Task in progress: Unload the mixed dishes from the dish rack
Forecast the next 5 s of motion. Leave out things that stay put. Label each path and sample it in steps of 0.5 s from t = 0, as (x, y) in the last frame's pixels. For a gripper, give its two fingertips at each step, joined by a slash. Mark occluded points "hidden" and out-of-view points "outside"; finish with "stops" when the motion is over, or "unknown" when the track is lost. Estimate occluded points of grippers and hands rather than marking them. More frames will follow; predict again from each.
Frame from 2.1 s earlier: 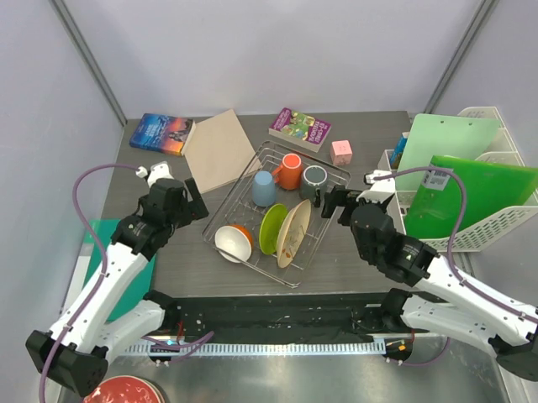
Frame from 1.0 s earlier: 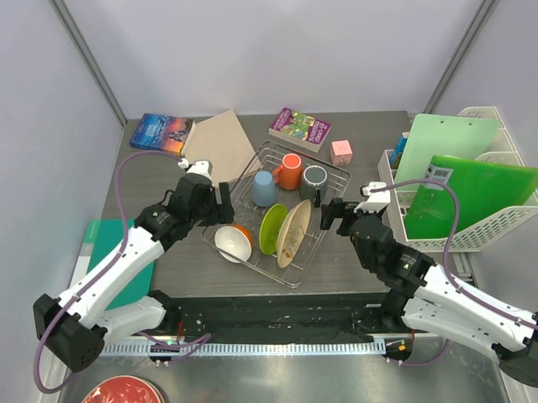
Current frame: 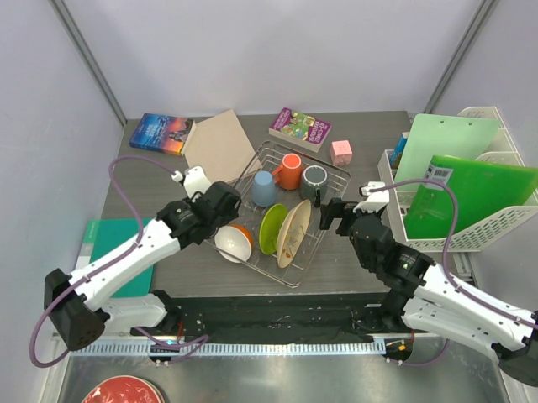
orange and white bowl: (234, 243) (234, 243) (234, 243) (234, 243) (234, 243) (234, 243) (234, 243) hidden (234, 237) (234, 219) (253, 181)
robot's left gripper: (211, 218)/(229, 208) (198, 214)/(221, 205) (186, 222)/(210, 212) (181, 227)/(204, 216) (174, 231)/(197, 219) (174, 234)/(197, 222) (175, 236)/(197, 224) (175, 238)/(198, 226) (176, 238)/(198, 226) (173, 237)/(196, 224) (183, 205)/(213, 194)
robot's right gripper: (322, 205)/(354, 205) (294, 202)/(326, 194) (254, 227)/(281, 208) (243, 239)/(264, 219) (237, 243)/(255, 226) (237, 241)/(247, 231) (244, 233)/(247, 230) (246, 232)/(248, 229) (246, 225)/(248, 223) (254, 205)/(256, 204) (277, 171)/(279, 171)

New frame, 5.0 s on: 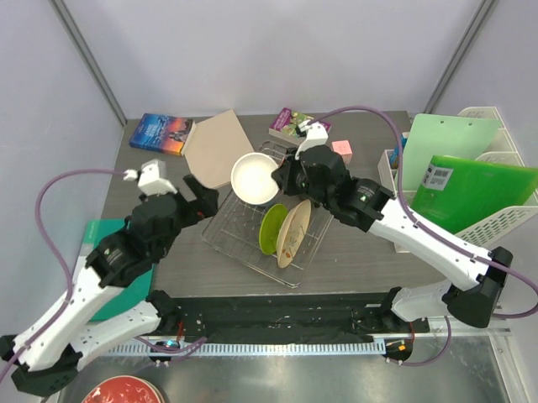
orange and white bowl: (255, 178) (260, 191) (257, 197) (254, 197) (229, 186) (170, 166) (154, 170) stops
robot's left gripper: (188, 201)/(218, 191) (207, 194)/(237, 187) (219, 191)/(244, 185) (235, 195)/(237, 195) (227, 195)/(228, 194) (147, 179)/(147, 178) (143, 178)/(144, 177) (143, 183)/(143, 182) (137, 180)/(145, 169) (199, 146)/(222, 134) (260, 207)/(288, 213)
robot's right gripper: (275, 173)/(277, 173) (278, 189)/(280, 189) (274, 194)/(276, 194) (271, 193)/(274, 193) (266, 191)/(297, 186) (313, 186)/(346, 184) (319, 200)/(351, 198) (318, 202)/(350, 199) (314, 203)/(346, 199) (325, 196)/(358, 197) (329, 196)/(362, 200)

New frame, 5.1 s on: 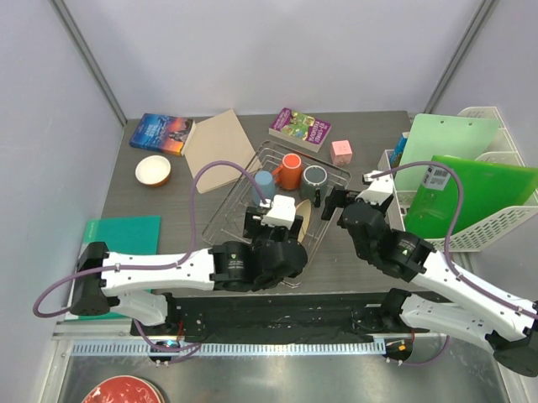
robot's left gripper: (260, 211)/(287, 216) (261, 223)/(283, 227) (254, 220)/(281, 223) (263, 229)/(289, 234) (266, 233)/(292, 239) (273, 239)/(296, 246) (279, 243)/(283, 244) (276, 241)/(277, 242) (274, 241)/(275, 241) stops

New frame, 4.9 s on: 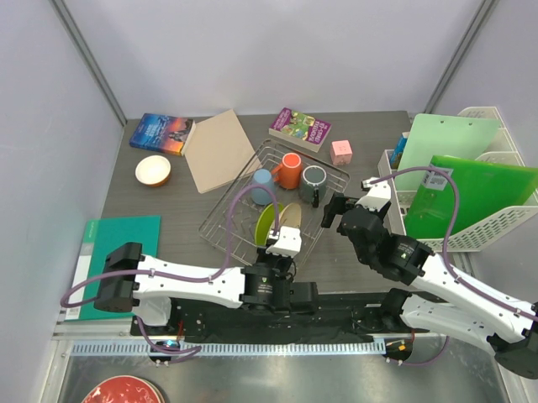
beige patterned plate: (288, 234) (289, 232) (293, 228) (294, 228) (294, 228) (292, 226) (284, 213) (220, 179) (172, 158) (183, 154) (204, 140)
robot's left gripper: (272, 239)/(273, 239) (271, 237)/(283, 239) (267, 235)/(282, 236) (278, 228)/(285, 228) (283, 228)/(285, 228) (279, 227)/(281, 228) (274, 219)/(276, 219) (227, 184)/(229, 184) (155, 162)/(157, 161) (171, 156)/(172, 154) (189, 147)/(189, 146)

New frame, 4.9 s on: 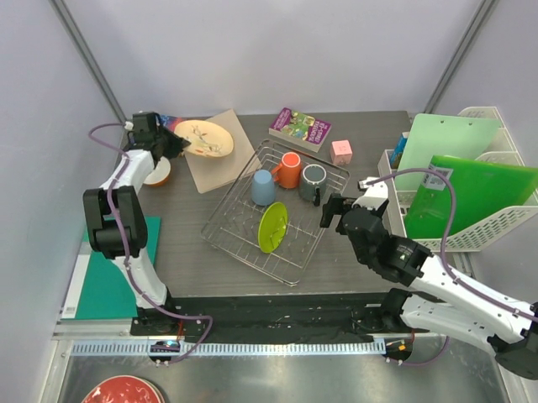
beige patterned plate: (203, 139) (208, 151) (209, 150) (209, 152) stops
lime green plate: (272, 227) (272, 227) (272, 227) (272, 227) (272, 227) (272, 227) (272, 227) (272, 227) (273, 228) (258, 203) (236, 169)
robot's left gripper: (187, 144)/(188, 143) (193, 155)/(194, 153) (192, 157)/(198, 149) (188, 158)/(201, 143) (189, 168)/(205, 154) (247, 172)/(270, 171) (245, 208)/(268, 212) (255, 220)/(270, 223) (264, 228)/(266, 228) (265, 227)/(267, 227) (227, 179)/(229, 178)

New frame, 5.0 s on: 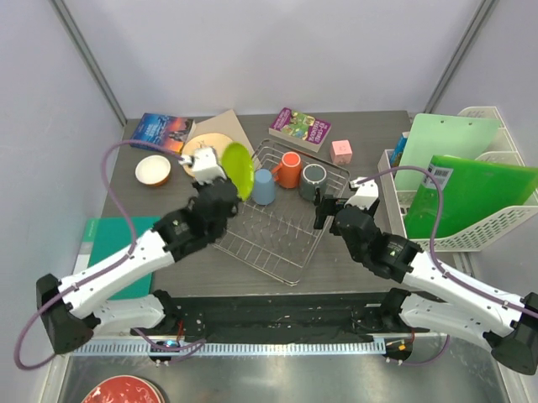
lime green plate: (237, 171) (222, 127) (212, 133) (210, 139) (210, 143) (210, 148) stops
robot's left gripper: (226, 179)/(228, 178) (211, 127)/(213, 126) (204, 139)/(205, 137) (203, 145)/(205, 143) (196, 166)/(207, 154) (175, 136)/(190, 120) (235, 158)/(262, 156) (244, 170)/(274, 170) (249, 180)/(276, 181) (250, 184)/(271, 185) (238, 165)/(259, 162)

